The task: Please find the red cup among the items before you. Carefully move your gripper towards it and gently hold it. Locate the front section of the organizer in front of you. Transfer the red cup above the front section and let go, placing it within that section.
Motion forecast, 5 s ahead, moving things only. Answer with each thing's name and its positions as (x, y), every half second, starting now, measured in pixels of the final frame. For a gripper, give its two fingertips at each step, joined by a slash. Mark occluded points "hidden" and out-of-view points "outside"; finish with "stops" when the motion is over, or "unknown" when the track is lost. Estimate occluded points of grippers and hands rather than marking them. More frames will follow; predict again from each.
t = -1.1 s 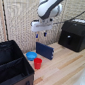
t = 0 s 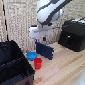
red cup: (38, 63) (38, 63) (38, 63) (38, 63) (38, 64) (38, 64) (38, 64) (39, 65) (39, 62) (38, 55) (35, 48)
gripper: (44, 41)/(37, 42) (45, 46)/(37, 48) (46, 51)/(38, 53) (46, 56)/(38, 58) (46, 62)/(39, 64) (47, 64)/(39, 66) (45, 64)/(41, 65) (43, 65)/(42, 65) (43, 62)/(43, 62) (43, 56)/(43, 56) (41, 48)/(41, 48)

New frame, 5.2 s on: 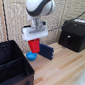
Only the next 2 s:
red cup: (34, 45) (25, 51) (15, 58) (8, 64) (6, 70)
gripper: (39, 46)/(39, 46) (31, 48)/(31, 48) (21, 55)/(21, 55) (12, 63)/(12, 63) (11, 61)/(10, 61)

